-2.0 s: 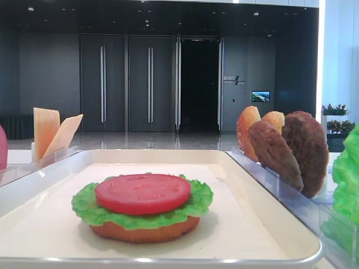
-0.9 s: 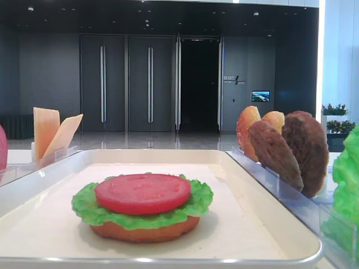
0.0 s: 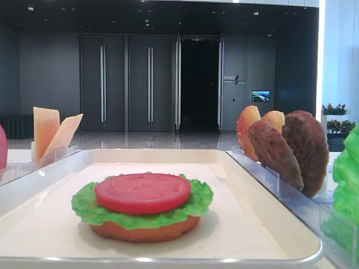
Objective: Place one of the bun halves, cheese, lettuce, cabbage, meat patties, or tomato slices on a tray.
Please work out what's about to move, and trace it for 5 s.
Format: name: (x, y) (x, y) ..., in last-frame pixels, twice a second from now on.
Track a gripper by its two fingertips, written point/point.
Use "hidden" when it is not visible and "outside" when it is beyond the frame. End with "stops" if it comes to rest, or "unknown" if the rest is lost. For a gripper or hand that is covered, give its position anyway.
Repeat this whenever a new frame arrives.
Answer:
brown meat patty: (276, 155) (276, 155) (276, 155) (276, 155) (276, 155) (276, 155) (276, 155) (276, 155) (276, 155) (277, 155) (280, 142)
robot's right gripper: outside outside (311, 30)/outside (254, 39)/(310, 45) (224, 82)/(278, 87) (214, 108)/(267, 112) (222, 129)/(272, 128) (236, 136)/(278, 132) (244, 144)/(279, 139) (254, 148)/(273, 145) (263, 145)/(275, 143)

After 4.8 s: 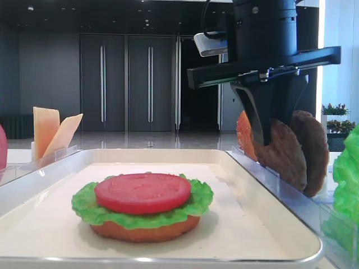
brown meat patty: (280, 155) (278, 115) (250, 79) (208, 48) (135, 49) (129, 85) (122, 120) (119, 150) (128, 161) (137, 172) (140, 183)
robot's right gripper: (263, 146)/(275, 144) (264, 104)/(276, 103) (253, 4)/(267, 7) (205, 40)/(219, 49) (134, 9)/(147, 25) (140, 74)/(152, 88) (132, 98)/(143, 111) (129, 124)/(139, 137) (139, 135)/(149, 147) (143, 138)/(171, 166) (157, 63)/(194, 99)

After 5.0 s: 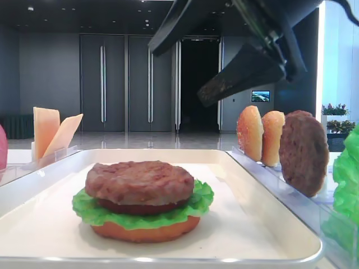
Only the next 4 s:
robot's right gripper: (157, 63)/(194, 99) (279, 60)/(316, 83) outside outside stops

